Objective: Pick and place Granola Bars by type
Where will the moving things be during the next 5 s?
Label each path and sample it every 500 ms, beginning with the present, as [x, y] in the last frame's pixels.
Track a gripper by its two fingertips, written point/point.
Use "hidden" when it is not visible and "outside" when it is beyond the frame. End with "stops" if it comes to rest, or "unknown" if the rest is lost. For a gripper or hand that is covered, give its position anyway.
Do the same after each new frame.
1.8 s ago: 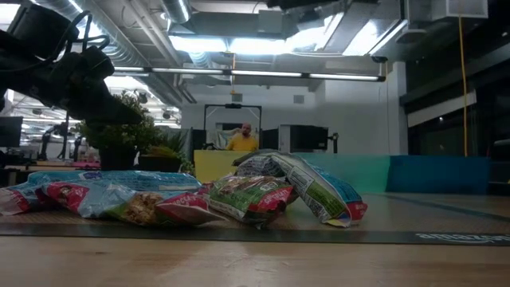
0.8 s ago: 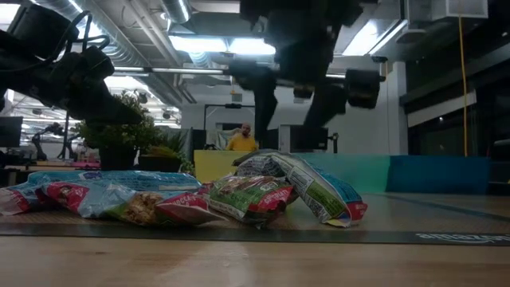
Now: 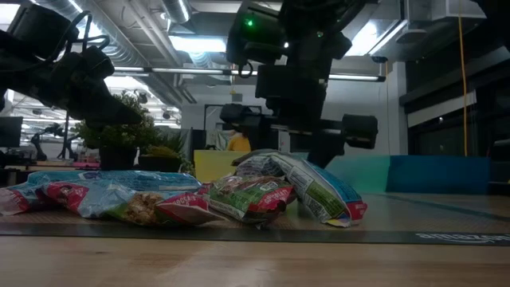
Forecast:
small blue and orange granola bar: hidden hidden [241, 89] [256, 77] [280, 56] [318, 61] [358, 73] [392, 92] [402, 130] [412, 141] [421, 151]
blue, green and red granola bar: [304, 185] [307, 184] [293, 184] [282, 185] stops
robot's right gripper: [293, 198]/[254, 188] [275, 194]/[263, 190] [252, 125]/[249, 124] [246, 46]/[246, 47] [286, 53]/[286, 54] [335, 38]/[336, 38] [379, 41]/[379, 41] [409, 100]/[410, 100] [418, 135]/[419, 135] [425, 137]/[426, 138] [424, 136]/[431, 136]

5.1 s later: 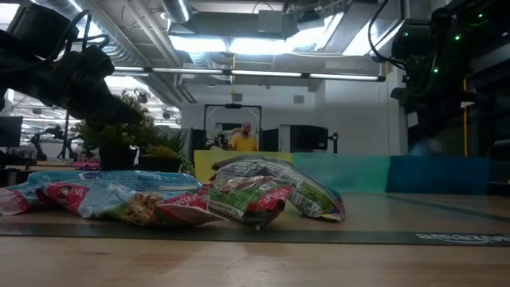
blue and purple granola bar: [151, 185] [151, 185] [151, 185] [151, 185] [151, 185] [151, 185] [151, 185] [151, 185] [152, 184] [153, 183] [170, 154]
blue, green and red granola bar: [282, 185] [282, 185] [282, 185] [282, 185] [282, 185] [282, 185] [282, 185] [282, 185] [282, 185] [282, 185] [291, 176]
robot's left gripper: [141, 120]/[141, 120] [141, 120]/[141, 120] [142, 120]/[141, 120] [146, 109]/[146, 108] [150, 74]/[150, 72] [141, 10]/[140, 10] [174, 62]/[174, 55] [171, 130]/[180, 110] [162, 172]/[171, 162] [163, 197]/[170, 193] [173, 186]/[174, 185]
robot's right gripper: [424, 136]/[431, 136] [402, 131]/[415, 133] [389, 125]/[398, 128] [350, 73]/[350, 81] [355, 20]/[351, 29] outside/[360, 2] outside outside outside stops

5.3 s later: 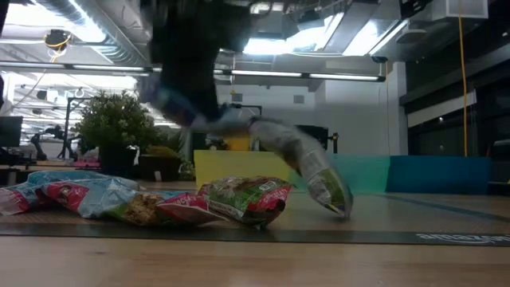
blue and purple granola bar: [196, 112] [252, 63] [269, 46] [292, 39] [312, 60] [316, 96] [320, 132] [321, 154] [320, 167] hidden hidden
blue, green and red granola bar: [304, 162] [292, 191] stops
robot's left gripper: [213, 122]/[214, 122] [268, 71]/[269, 71] [299, 39]/[299, 38] [304, 48]/[304, 47] [331, 50]/[332, 50] [327, 108]/[328, 108] [331, 143]/[331, 142] [327, 154]/[327, 154] [326, 158]/[327, 158] [324, 145]/[328, 143] [291, 99]/[293, 94]

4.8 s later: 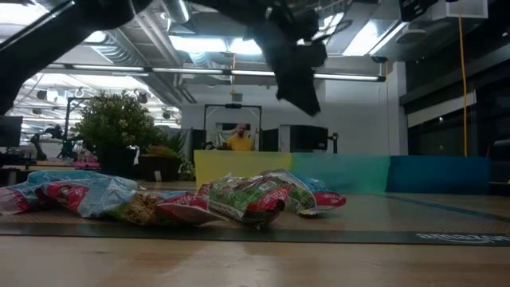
blue and red granola bar: [64, 191] [64, 191] [64, 191] [64, 191] [64, 191] [64, 191] [64, 191] [64, 191] [54, 183] [99, 103] [167, 51]
blue and red granola bar: [130, 203] [130, 203] [130, 203] [130, 203] [130, 203] [130, 203] [130, 203] [130, 203] [121, 202] [115, 202] [114, 202]
green and red granola bar: [245, 201] [245, 201] [245, 201] [245, 201] [245, 201] [245, 201] [245, 201] [245, 201] [234, 200] stops
robot's left gripper: [314, 114]/[317, 111] [252, 82]/[253, 76] [237, 50]/[238, 45] [155, 42]/[157, 37] [129, 63]/[135, 54] [106, 128]/[118, 120] [82, 177]/[104, 174] [82, 198]/[104, 199] [80, 198]/[90, 199] [107, 115]/[111, 114] [173, 54]/[177, 52]

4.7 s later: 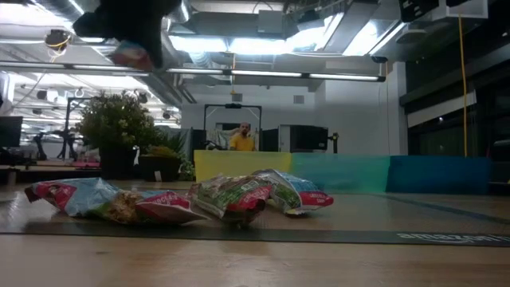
blue and red granola bar: [134, 53] [188, 50] [209, 64] [233, 99] [237, 133] [239, 153] hidden hidden hidden hidden hidden
robot's left gripper: [153, 71]/[157, 69] [203, 56]/[206, 54] [217, 72]/[220, 70] [238, 103]/[240, 102] [242, 152]/[243, 152] [240, 164]/[241, 164] [235, 165]/[238, 165] [253, 106]/[257, 103] [213, 6]/outside outside [136, 23]/outside
robot's right gripper: outside outside outside [390, 0]/[387, 3] [387, 4]/[384, 7] stops

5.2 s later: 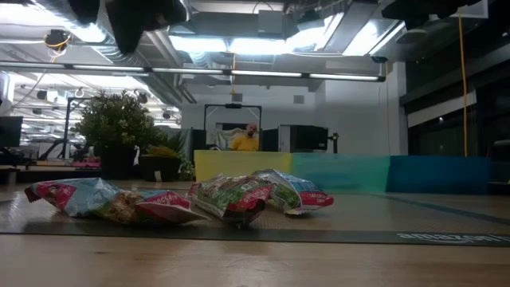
blue and red granola bar: [114, 202] [114, 202] [96, 166] [78, 131] [170, 39] [219, 37] [243, 100] [247, 146] hidden hidden hidden
robot's left gripper: [129, 58]/[94, 32] [165, 135]/[108, 120] [124, 215]/[56, 219] [71, 139]/[65, 138] [180, 27]/[180, 26] [233, 46]/[233, 46] [250, 103]/[250, 102] [256, 158]/[256, 157] [248, 150]/[251, 149] [249, 70]/[250, 63] outside

